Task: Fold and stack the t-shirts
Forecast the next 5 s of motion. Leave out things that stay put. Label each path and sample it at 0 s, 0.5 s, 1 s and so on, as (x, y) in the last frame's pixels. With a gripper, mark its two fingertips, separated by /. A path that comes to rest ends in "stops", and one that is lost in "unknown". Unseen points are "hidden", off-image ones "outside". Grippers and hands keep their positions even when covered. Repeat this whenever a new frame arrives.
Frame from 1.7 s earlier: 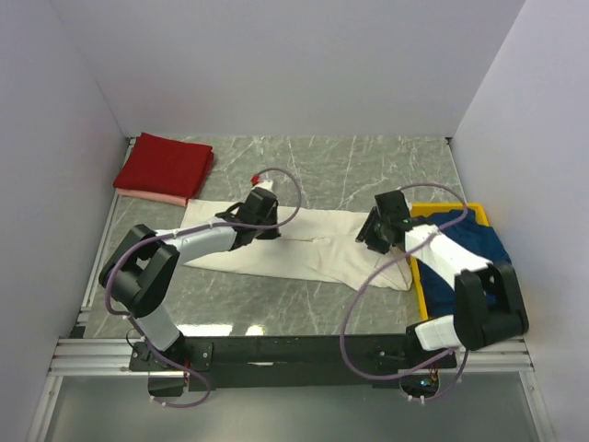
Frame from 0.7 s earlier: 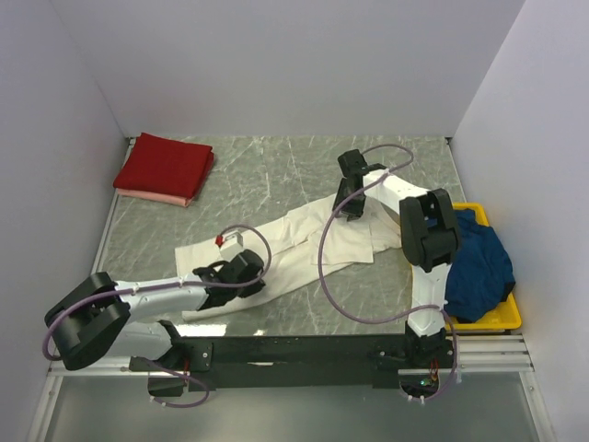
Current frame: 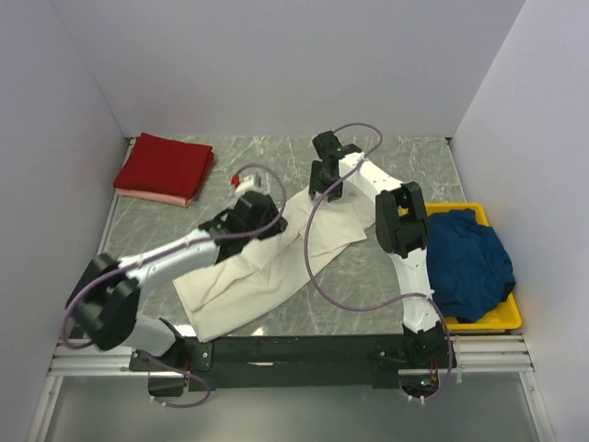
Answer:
white t-shirt: (273, 260) (275, 255) (277, 249) (278, 243) (268, 233) (261, 229) (261, 229) (261, 229) (262, 230) (270, 232) (274, 235)
robot's left gripper: (277, 226)/(287, 223) (303, 192)/(316, 197) (301, 186)/(313, 192) (306, 182)/(306, 182) (241, 165)/(246, 162) (236, 155)/(251, 147) (200, 231)/(211, 220) (198, 240)/(207, 230) (203, 246)/(213, 237) (231, 259)/(240, 254) (237, 297)/(247, 291)
robot's right gripper: (315, 198)/(328, 200) (350, 204)/(364, 210) (361, 224)/(370, 229) (350, 188)/(366, 195) (352, 184)/(372, 192) (319, 231)/(338, 237) (293, 295)/(312, 296) (281, 314)/(296, 315) (287, 313)/(287, 313) (316, 313)/(316, 313) (328, 311)/(328, 311)

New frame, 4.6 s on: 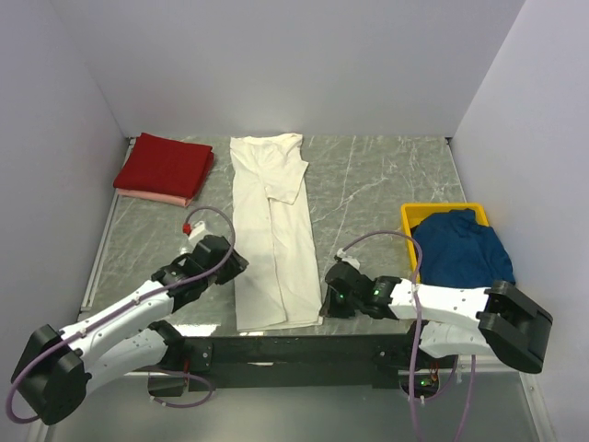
white t-shirt: (273, 233) (275, 235) (276, 237) (278, 239) (278, 243) (278, 245) (278, 244) (277, 243) (277, 238) (275, 223) (274, 213)
robot's left gripper: (237, 267)/(246, 262) (235, 303)/(246, 297) (245, 322)/(255, 318) (245, 327)/(245, 327) (237, 337)/(241, 335) (235, 338)/(240, 337) (235, 339)/(244, 335) (240, 342)/(243, 341) (249, 318)/(249, 318) (249, 267)/(249, 267) (243, 232)/(243, 232)
robot's right gripper: (321, 312)/(321, 312) (329, 311)/(329, 311) (331, 311)/(331, 311) (332, 315)/(332, 315) (332, 329)/(343, 329) (326, 334)/(334, 335) (327, 335)/(330, 336) (328, 336)/(328, 336) (323, 315)/(323, 315) (312, 273)/(312, 273) (303, 231)/(303, 231)

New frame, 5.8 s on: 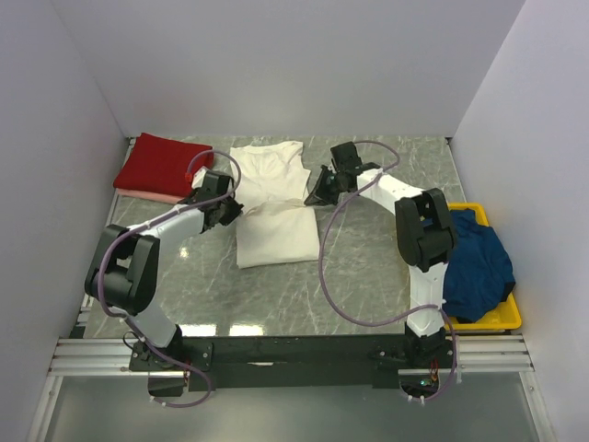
robot's left gripper: (240, 212)/(240, 212) (229, 200)/(237, 193) (254, 207)/(254, 207) (251, 206)/(251, 206) (251, 196)/(256, 191) (260, 239)/(261, 239) (251, 254)/(253, 253) (238, 255)/(246, 249) (235, 271)/(242, 264) (239, 269)/(242, 265) (242, 269)/(242, 269)
robot's right gripper: (306, 203)/(306, 203) (306, 195)/(316, 199) (291, 232)/(301, 234) (301, 244)/(310, 245) (313, 245)/(323, 247) (302, 238)/(312, 239) (305, 253)/(315, 254) (324, 259)/(334, 262) (318, 260)/(326, 263) (315, 258)/(321, 261) (323, 262)/(323, 262)

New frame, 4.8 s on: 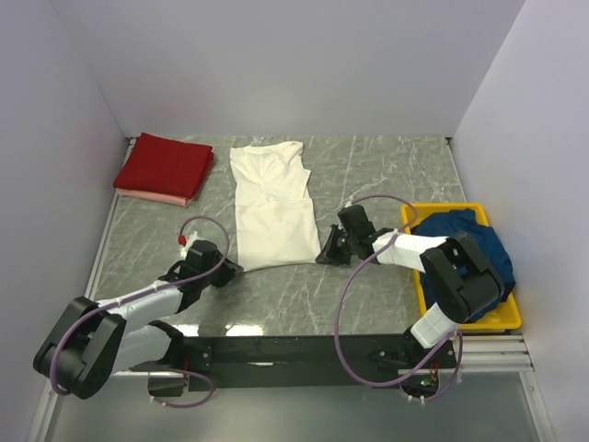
white t-shirt: (273, 205) (285, 222) (293, 241) (293, 230) (292, 216) (291, 204) (288, 190) (286, 192) (286, 192) (287, 193) (291, 209)
robot's left gripper: (241, 268)/(241, 268) (252, 282)/(252, 282) (258, 307)/(258, 307) (262, 279)/(262, 279) (254, 219)/(254, 219) (254, 178)/(254, 178) (243, 169)/(243, 169) (231, 168)/(237, 161) (273, 184)/(273, 184) (281, 217)/(281, 217) (279, 232)/(279, 232)
robot's right gripper: (318, 259)/(318, 259) (333, 287)/(333, 287) (342, 300)/(342, 300) (342, 267)/(342, 267) (332, 207)/(332, 207) (319, 163)/(319, 163) (308, 149)/(312, 151) (314, 148)/(324, 156) (296, 173)/(307, 179) (305, 202)/(316, 207) (316, 222)/(325, 226)

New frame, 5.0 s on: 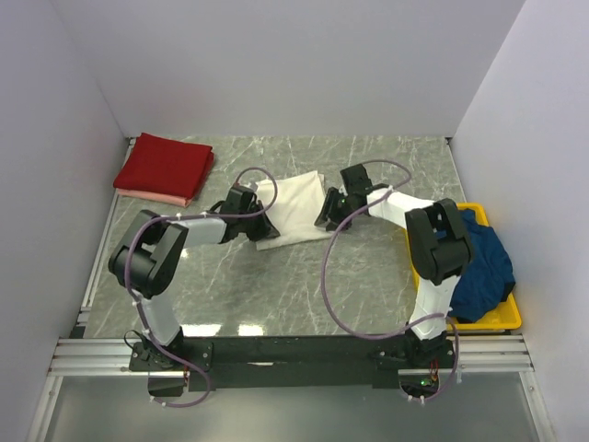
white t-shirt: (291, 211) (291, 218) (291, 218) (291, 218) (291, 218) (291, 216) (237, 187) (215, 175) (192, 159) (185, 148) (177, 143)
robot's left gripper: (279, 234)/(279, 234) (263, 231)/(267, 228) (241, 232)/(253, 222) (245, 228)/(257, 218) (246, 220)/(255, 212) (258, 207)/(258, 207) (216, 160)/(216, 160) (188, 147)/(188, 147) (179, 123)/(179, 123) (175, 112)/(175, 112) (166, 105)/(166, 105)
robot's right gripper: (317, 224)/(327, 228) (322, 221)/(331, 224) (319, 199)/(326, 202) (328, 206)/(329, 206) (329, 208)/(329, 208) (328, 194)/(334, 197) (329, 222)/(334, 223) (328, 223)/(333, 224) (327, 224)/(332, 225) stops

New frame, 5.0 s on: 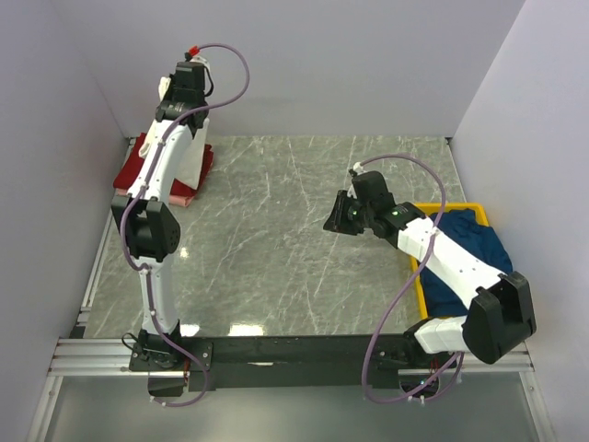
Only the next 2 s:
white t-shirt: (177, 143) (167, 157) (161, 163) stops
robot's left gripper: (165, 105)/(165, 105) (136, 116)/(152, 119) (127, 122)/(157, 114) (184, 163)/(212, 149) (252, 223)/(282, 219)
robot's right gripper: (324, 227)/(328, 227) (319, 228)/(325, 229) (315, 228)/(327, 230) (318, 220)/(336, 223) (334, 223)/(354, 227)

